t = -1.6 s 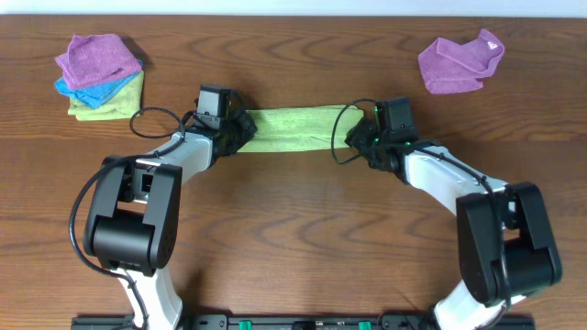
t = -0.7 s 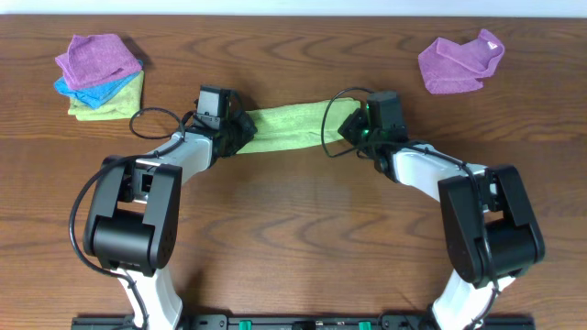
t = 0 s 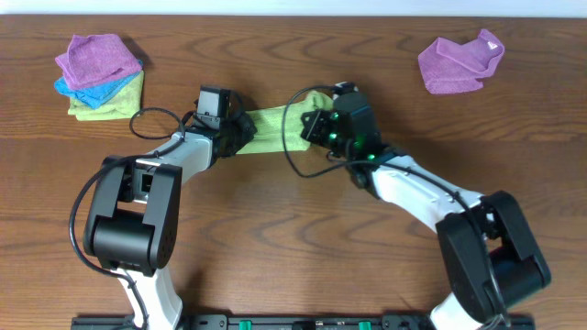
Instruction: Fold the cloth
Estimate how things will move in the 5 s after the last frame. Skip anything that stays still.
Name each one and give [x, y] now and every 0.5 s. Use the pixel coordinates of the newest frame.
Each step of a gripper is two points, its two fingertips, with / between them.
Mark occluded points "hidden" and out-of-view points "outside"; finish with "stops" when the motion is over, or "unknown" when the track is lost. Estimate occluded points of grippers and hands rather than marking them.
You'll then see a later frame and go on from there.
green cloth: [283, 124] [278, 123] [273, 122] [267, 122] [263, 123] [262, 127] stops
robot's left gripper: [252, 129]/[252, 129] [252, 129]/[252, 129] [254, 128]/[255, 128] [253, 115]/[254, 115] [216, 103]/[217, 103] [184, 102]/[184, 102] [179, 99]/[180, 99] [165, 105]/[186, 89] [163, 128]/[193, 100] [181, 148]/[209, 118] [212, 170]/[231, 140]
robot's right gripper: [301, 117]/[301, 117] [284, 120]/[284, 120] [277, 111]/[277, 111] [268, 116]/[268, 116] [254, 120]/[254, 120] [239, 132]/[239, 132] [215, 138]/[251, 137] [265, 125]/[304, 121] [350, 185]/[391, 175] [382, 226]/[425, 221] [383, 225]/[427, 221]

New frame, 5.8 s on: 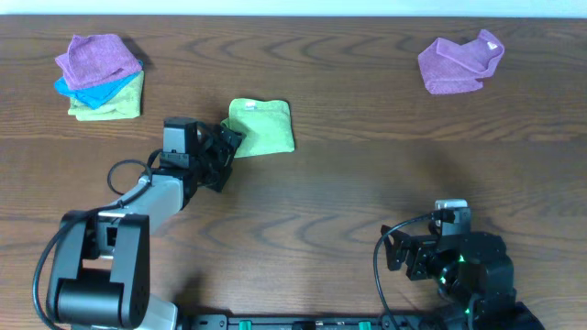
green cloth: [259, 127] [261, 125] [263, 123] [260, 116] [235, 91] [197, 66] [151, 41] [119, 27] [108, 37] [104, 53] [102, 62]
robot's left gripper: [231, 166]/[245, 134] [241, 155]/[250, 134] [245, 138]/[250, 128] [251, 130]/[252, 129] [232, 90]/[232, 89] [179, 44]/[179, 44] [134, 25]/[135, 24] [100, 14]/[100, 13] [90, 40]/[90, 39] [91, 69]/[92, 69] [72, 93]/[83, 75]

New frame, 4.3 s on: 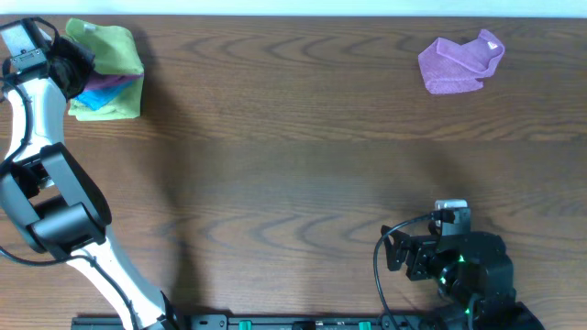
green cloth: [105, 49] [102, 61] stops
robot's left gripper: [88, 61]/[89, 61] [83, 83]/[86, 77] [62, 103]/[81, 69] [38, 75]/[58, 37] [81, 66]/[97, 31] [145, 67]/[168, 40] [174, 45]/[217, 37] [148, 142]/[194, 136] [143, 212]/[187, 204] [140, 241]/[185, 236] [137, 242]/[184, 237]

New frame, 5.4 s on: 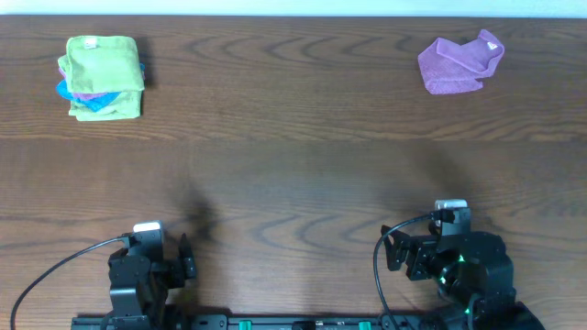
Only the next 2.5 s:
robot's right gripper: [383, 228]/[427, 225] [389, 227]/[433, 226] [401, 229]/[448, 226] [405, 230]/[453, 224] stops

